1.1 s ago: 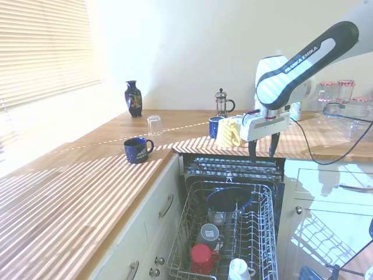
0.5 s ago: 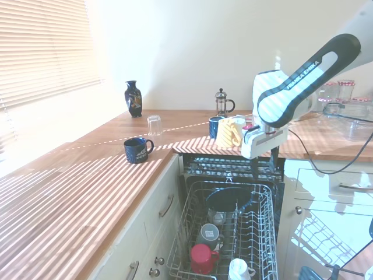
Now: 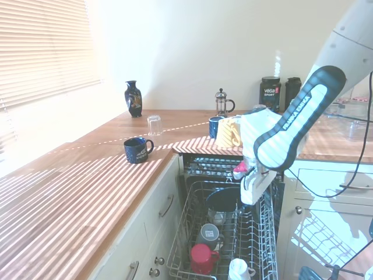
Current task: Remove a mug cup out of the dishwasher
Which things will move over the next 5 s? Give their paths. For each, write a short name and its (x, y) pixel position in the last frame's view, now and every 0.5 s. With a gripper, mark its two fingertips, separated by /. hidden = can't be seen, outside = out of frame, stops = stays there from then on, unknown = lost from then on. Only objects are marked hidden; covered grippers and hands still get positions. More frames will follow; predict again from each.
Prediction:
white mug: (240, 272) (240, 272) (240, 272) (240, 272) (240, 272) (240, 272) (239, 272) (238, 272) (235, 271) (231, 268) (227, 257)
gripper: (267, 209)/(258, 223) (264, 246)/(263, 264) (251, 256)/(252, 276) (249, 259)/(252, 278) (248, 262)/(251, 279) (244, 265)/outside (247, 270)/outside (250, 277)/outside outside (249, 278)/(249, 279) (241, 271)/(241, 271)

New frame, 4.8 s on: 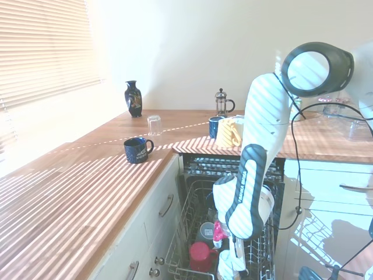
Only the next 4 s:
white mug: (228, 267) (226, 242) (224, 218) (223, 185) (240, 147) (256, 132) (256, 133) stops
gripper: (244, 273)/(244, 274) (236, 257)/(236, 257) (240, 235)/(240, 235) (236, 195)/(236, 195) (251, 158)/(251, 158) (267, 143)/(267, 143) (273, 145)/(273, 146) (270, 147)/(270, 147) (267, 145)/(267, 145)

